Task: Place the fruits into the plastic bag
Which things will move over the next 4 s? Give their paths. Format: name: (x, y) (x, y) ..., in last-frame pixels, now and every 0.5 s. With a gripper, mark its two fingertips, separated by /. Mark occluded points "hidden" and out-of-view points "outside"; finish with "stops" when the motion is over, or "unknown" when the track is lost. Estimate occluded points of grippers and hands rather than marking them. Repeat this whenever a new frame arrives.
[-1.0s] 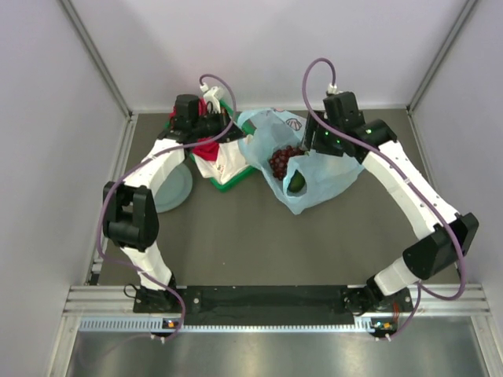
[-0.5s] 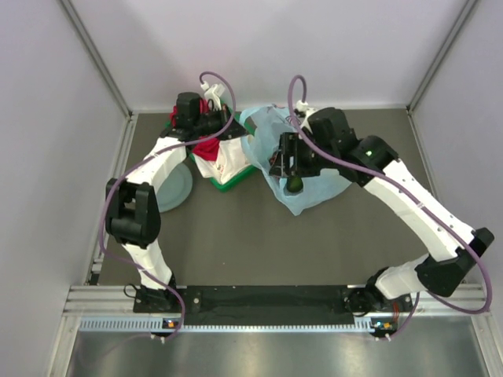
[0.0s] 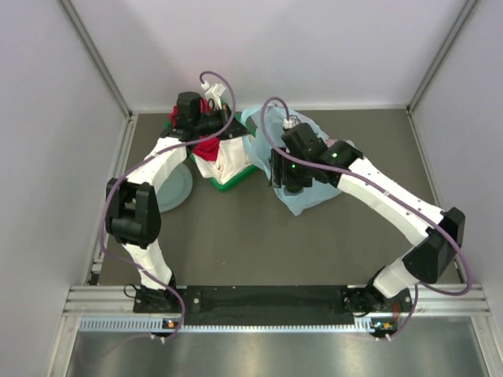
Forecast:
light blue plastic bag: (302, 158) (302, 157) (307, 147) (330, 138) (290, 163) stops
yellow fruit: hidden hidden hidden (336, 178) (289, 197) (307, 203) stops
robot's left gripper: (250, 131)/(250, 131) (250, 131)/(250, 131) (261, 115)/(261, 115) (265, 61)/(265, 61) (266, 91)/(266, 91) (257, 98)/(257, 98) (230, 104)/(248, 99) (202, 96)/(223, 89) (149, 99)/(169, 83)
robot's right gripper: (271, 185)/(288, 184) (269, 186)/(282, 185) (304, 136)/(304, 136) (389, 77)/(389, 77) (362, 136)/(362, 136) (363, 117)/(363, 117) (346, 116)/(369, 121) (353, 98)/(385, 106) (405, 94)/(432, 113)

